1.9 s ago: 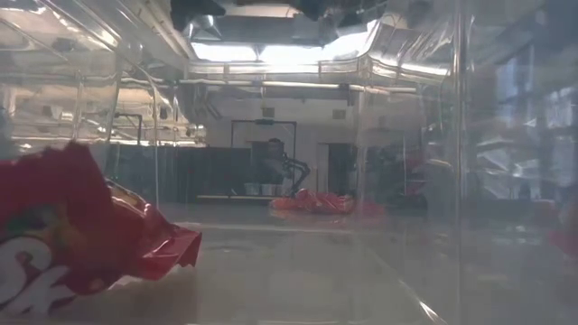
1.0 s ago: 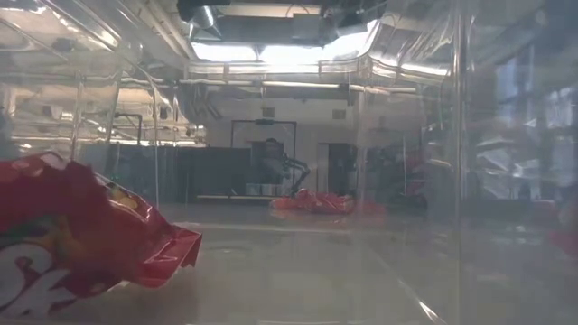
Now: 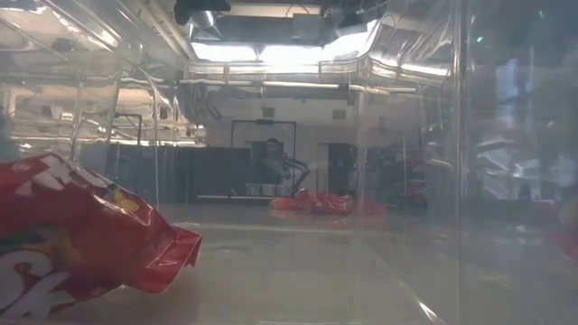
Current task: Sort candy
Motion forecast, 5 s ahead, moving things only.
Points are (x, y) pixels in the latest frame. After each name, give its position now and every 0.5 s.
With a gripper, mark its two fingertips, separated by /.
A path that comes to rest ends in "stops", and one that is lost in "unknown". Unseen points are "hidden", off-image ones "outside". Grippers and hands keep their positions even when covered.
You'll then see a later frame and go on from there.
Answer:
robot's left gripper: (229, 7)/outside (229, 8)/outside (224, 16)/(225, 5) (224, 16)/(225, 4) (225, 15)/(225, 4) (225, 13)/outside (226, 6)/outside stops
robot's right gripper: (568, 154)/outside (534, 171)/(559, 166) (530, 189)/(561, 180) (551, 178)/(558, 172) outside outside/(558, 174) (576, 197)/(547, 198) outside/(558, 210) (536, 198)/(536, 198) (509, 111)/(509, 111) (517, 137)/(509, 141)

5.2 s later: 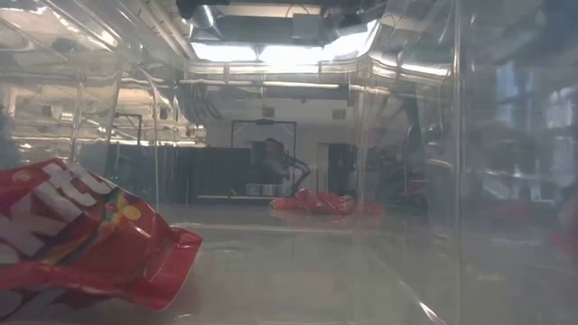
robot's left gripper: (229, 1)/outside (227, 4)/outside (226, 4)/outside (226, 4)/outside outside outside outside outside stops
robot's right gripper: (533, 168)/(512, 173) (522, 212)/(493, 208) (504, 203)/(502, 202) (416, 101)/(416, 101) outside outside outside outside outside (565, 92)/(567, 97) (559, 162)/(564, 160)

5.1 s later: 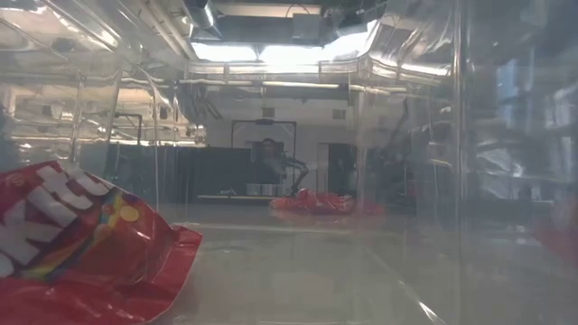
red candy packet: hidden hidden hidden hidden hidden (377, 8) (306, 9) hidden (33, 11) (42, 40) (29, 37)
robot's right gripper: (541, 171)/(548, 169) (549, 216)/(558, 210) (554, 221)/(557, 219) (493, 155)/(494, 155) (437, 65)/(437, 66) (383, 7)/(383, 8) outside outside outside outside outside/(63, 8)

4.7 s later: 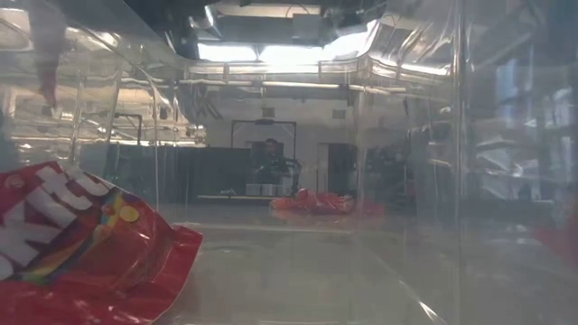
red candy packet: (48, 59) (16, 23) (38, 32) hidden hidden hidden hidden hidden hidden hidden hidden
robot's left gripper: outside outside outside outside outside (212, 29)/(213, 15) (147, 106)/(141, 94) (111, 153)/(87, 141) (75, 199)/(46, 196) (67, 200)/(63, 200) (110, 140)/(109, 140)
robot's right gripper: outside/(51, 4) outside outside outside (282, 36)/(283, 44) (357, 34)/(357, 34) (393, 63)/(393, 64) (413, 69)/(413, 70) (400, 65)/(400, 65) (393, 62)/(393, 62) (395, 62)/(395, 63)

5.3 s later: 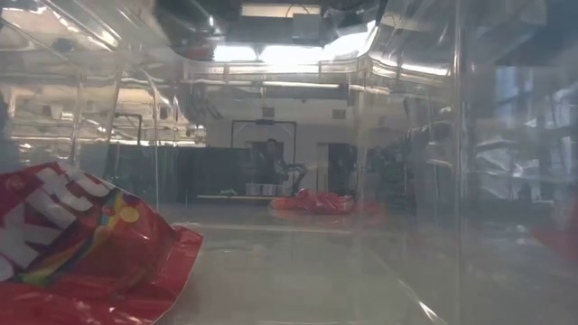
red Skittles packet: (192, 52) hidden (215, 7) (228, 101) (225, 146) (223, 190) (221, 226) stops
clear plastic bin: (257, 172) (257, 172) (257, 172) (238, 172) stops
robot's left gripper: (182, 70)/(182, 70) outside (230, 2)/(229, 1) (230, 117)/(227, 116) (254, 95)/(208, 61) outside (187, 2)/outside (142, 96)/(139, 83) (86, 168)/(83, 166) (64, 190)/(69, 194) (56, 195)/(59, 197)
robot's right gripper: (398, 64)/(397, 64) (391, 60)/(391, 60) (379, 81)/(379, 81) (380, 91)/(380, 92) (381, 91)/(381, 91) (382, 90)/(382, 91) (392, 82)/(392, 82) (403, 84)/(403, 84) (400, 83)/(400, 83) (390, 77)/(389, 77) (389, 77)/(389, 78)

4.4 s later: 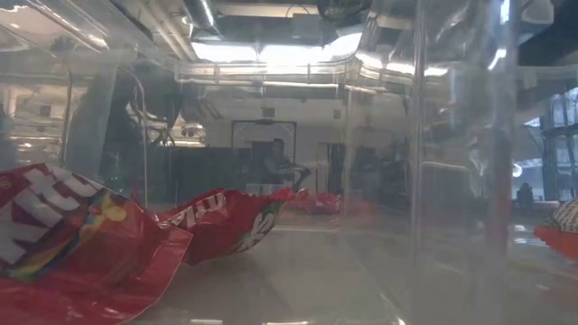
orange-red wrapped candy: hidden hidden (108, 170) (156, 105) (254, 18) hidden hidden hidden hidden (556, 226) (556, 226)
robot's left gripper: (63, 186)/(68, 191) (56, 194)/(60, 197) (62, 188)/(62, 188) (153, 118)/(153, 118) outside outside outside outside outside outside (177, 65)/(181, 58)
robot's right gripper: (390, 77)/(389, 77) (389, 77)/(389, 78) (389, 77)/(389, 78) (379, 73)/(379, 73) (358, 83)/(358, 84) (347, 74)/(347, 75) (353, 71)/(353, 71) (355, 75)/(355, 75) (358, 77)/(358, 77) (362, 68)/(362, 68) (374, 49)/(374, 50)

